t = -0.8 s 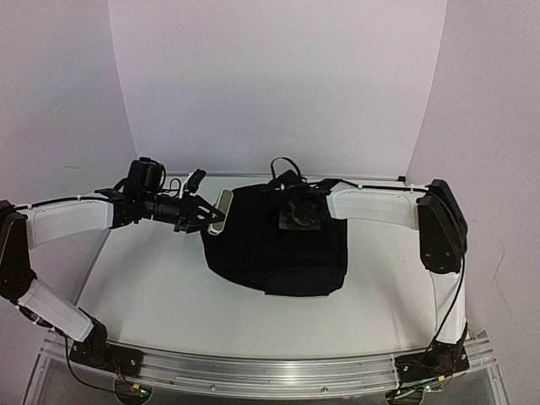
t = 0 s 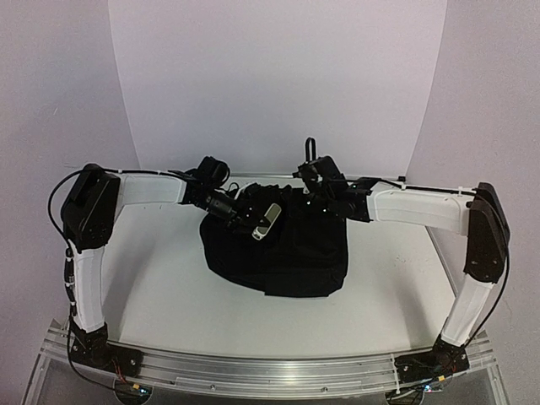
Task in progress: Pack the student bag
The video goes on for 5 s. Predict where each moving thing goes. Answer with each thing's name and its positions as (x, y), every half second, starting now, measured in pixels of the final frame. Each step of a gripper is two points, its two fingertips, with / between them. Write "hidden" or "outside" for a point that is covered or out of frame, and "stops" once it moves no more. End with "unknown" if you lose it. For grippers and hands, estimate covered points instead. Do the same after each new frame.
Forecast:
black backpack: (276, 239) (272, 243) (272, 244) (273, 244) (273, 244) (273, 244) (273, 244) (274, 246) (275, 253) (277, 261) (279, 266)
left gripper: (269, 225)/(267, 219) (277, 226)/(278, 220) (280, 232)/(282, 224) (253, 232)/(263, 216) (244, 223)/(254, 208) (260, 208)/(266, 197) (269, 202)/(271, 196) (269, 202)/(271, 198) (280, 207)/(282, 203) (291, 212)/(292, 209) (296, 218)/(298, 214)
right gripper: (283, 210)/(285, 205) (277, 213)/(278, 208) (276, 214)/(277, 209) (291, 197)/(286, 187) (300, 190)/(289, 181) (290, 199)/(277, 191) (286, 200)/(278, 193) (285, 201)/(281, 196) (284, 211)/(281, 206) (283, 221)/(281, 216) (280, 232)/(278, 228)

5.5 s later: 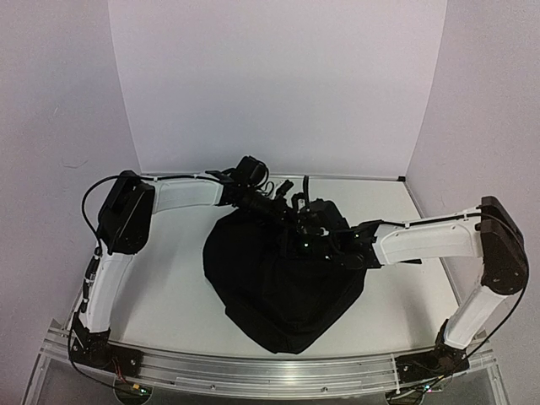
black backpack: (281, 274) (276, 280) stops
left gripper: (301, 227)/(303, 223) (288, 224)/(297, 216) (293, 233)/(303, 228) (298, 233)/(305, 228) (300, 231)/(305, 227) (303, 230)/(305, 227) (300, 228)/(302, 225) (229, 192)/(249, 181) (142, 201)/(162, 183) (106, 212)/(123, 202) (111, 235)/(127, 226)
right gripper: (283, 255)/(282, 249) (283, 260)/(282, 254) (288, 265)/(287, 259) (284, 272)/(283, 266) (263, 293)/(260, 287) (242, 315)/(237, 309) (238, 330)/(226, 317) (279, 245)/(268, 231) (368, 210)/(361, 201) (412, 212)/(407, 204) (420, 238)/(412, 229)

